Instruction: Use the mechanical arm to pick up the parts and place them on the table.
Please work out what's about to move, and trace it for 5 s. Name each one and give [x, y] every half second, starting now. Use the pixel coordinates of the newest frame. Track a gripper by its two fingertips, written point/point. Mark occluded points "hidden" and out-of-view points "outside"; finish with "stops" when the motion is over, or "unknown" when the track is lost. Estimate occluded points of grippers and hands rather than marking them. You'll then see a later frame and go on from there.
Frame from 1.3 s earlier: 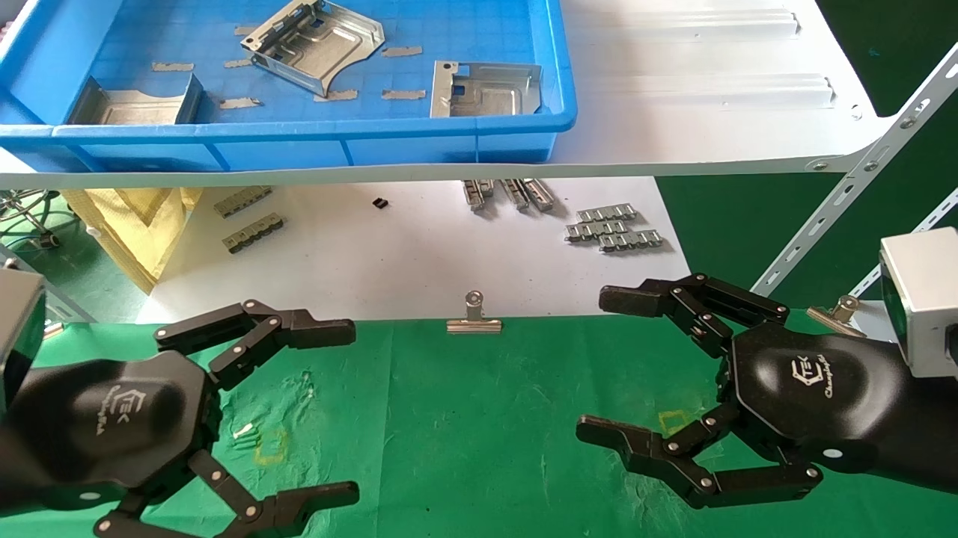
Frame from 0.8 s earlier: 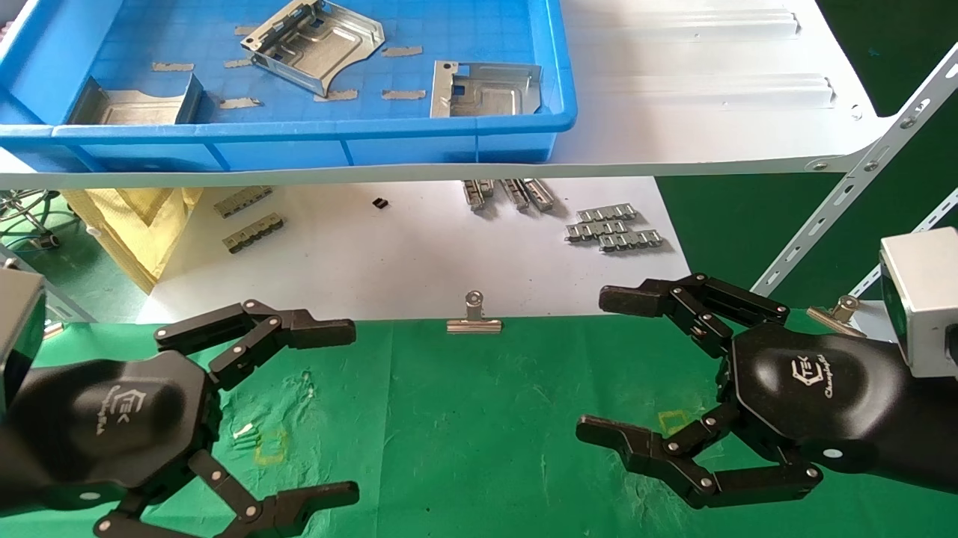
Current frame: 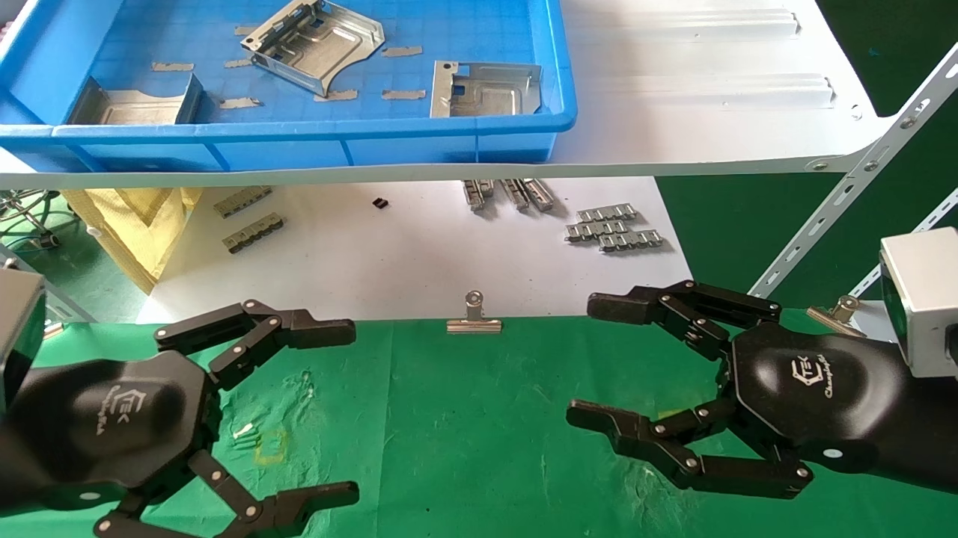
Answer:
stamped metal bracket: [313, 43] [313, 43] [313, 43] [313, 43] [313, 43] [325, 52] [340, 62] [344, 86] [342, 119] [339, 153] [307, 291]
robot's left gripper: [354, 472]/[350, 339] [354, 472]/[350, 339] [353, 465]/[349, 334] [356, 196]/[322, 115] [340, 30]/outside [330, 52]/[281, 20] [332, 53]/[299, 29] [305, 12]/[291, 3] outside [328, 35]/[323, 22] [292, 250]/[290, 237]
robot's right gripper: [581, 410]/[592, 298] [569, 381]/[577, 317] [566, 356]/[569, 337] [566, 349]/[567, 343] [566, 349]/[567, 343] [566, 353]/[568, 339] [568, 375]/[574, 321] [578, 406]/[590, 301] [587, 420]/[599, 293] stops

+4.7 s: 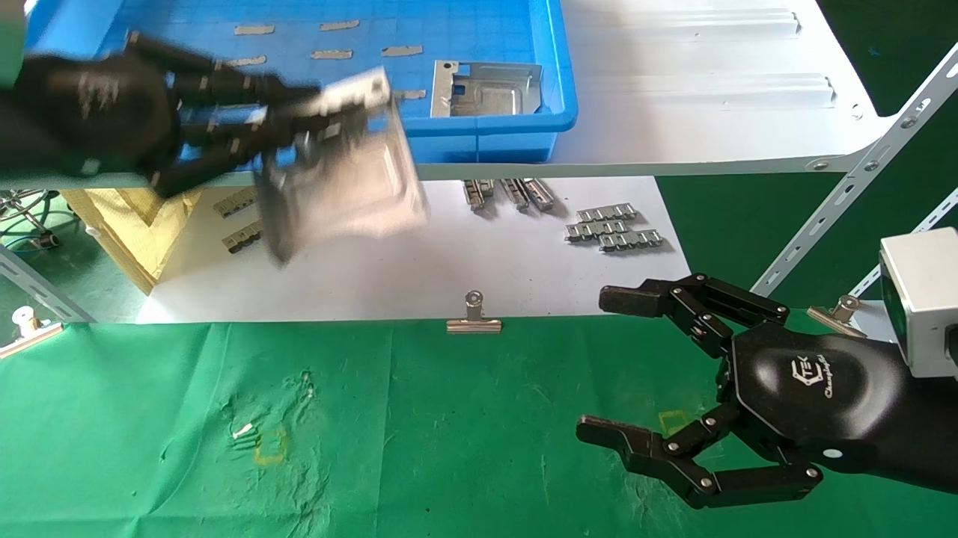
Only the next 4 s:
stamped metal bracket: [338, 166] [286, 374] [266, 429] stops
robot's left gripper: [308, 98]/[303, 84] [283, 328]/[283, 316] [268, 385]/[269, 374] [279, 371]/[277, 350] [276, 369]/[266, 325] [292, 372]/[278, 307] [315, 371]/[299, 295] [334, 386]/[320, 296] [349, 441]/[342, 323]

